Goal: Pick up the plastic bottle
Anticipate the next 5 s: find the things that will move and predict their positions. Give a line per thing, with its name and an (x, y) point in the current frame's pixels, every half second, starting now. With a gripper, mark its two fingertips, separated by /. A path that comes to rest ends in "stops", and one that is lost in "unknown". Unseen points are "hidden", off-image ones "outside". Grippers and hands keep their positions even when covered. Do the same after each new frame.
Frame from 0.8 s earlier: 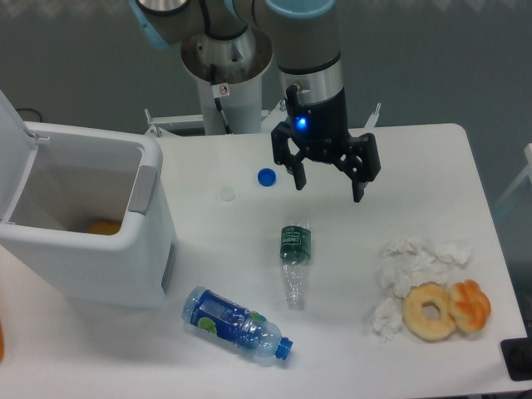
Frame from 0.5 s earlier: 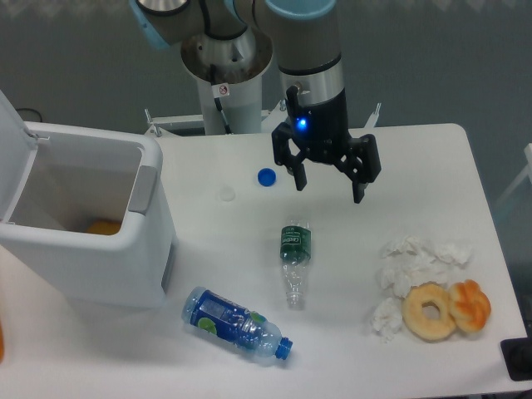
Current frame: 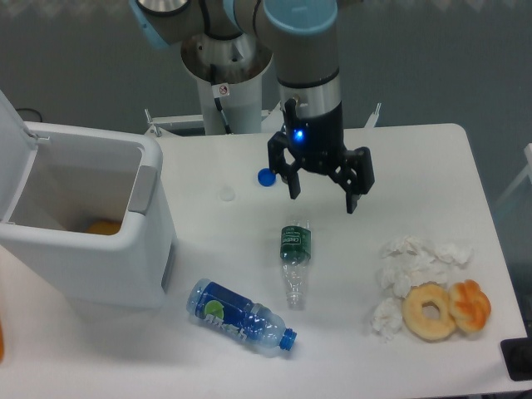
gripper: (350, 206)/(298, 194) (331, 225)/(280, 214) (323, 229)/(273, 221) (327, 259)/(277, 253) (326, 287)/(278, 280) (325, 292)/(279, 285) (323, 300)/(278, 293) (317, 303)/(273, 295) (314, 301)/(270, 293) (309, 299)/(272, 293) (307, 300)/(274, 294)

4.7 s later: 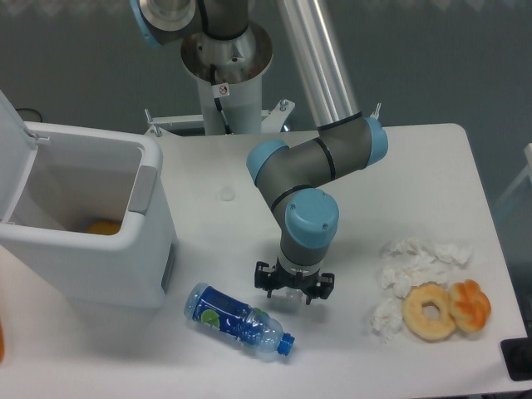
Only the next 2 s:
gripper: (309, 299)/(272, 293) (304, 299)/(277, 294) (301, 299)/(280, 295) (305, 302)/(284, 299) (312, 308)/(294, 304)

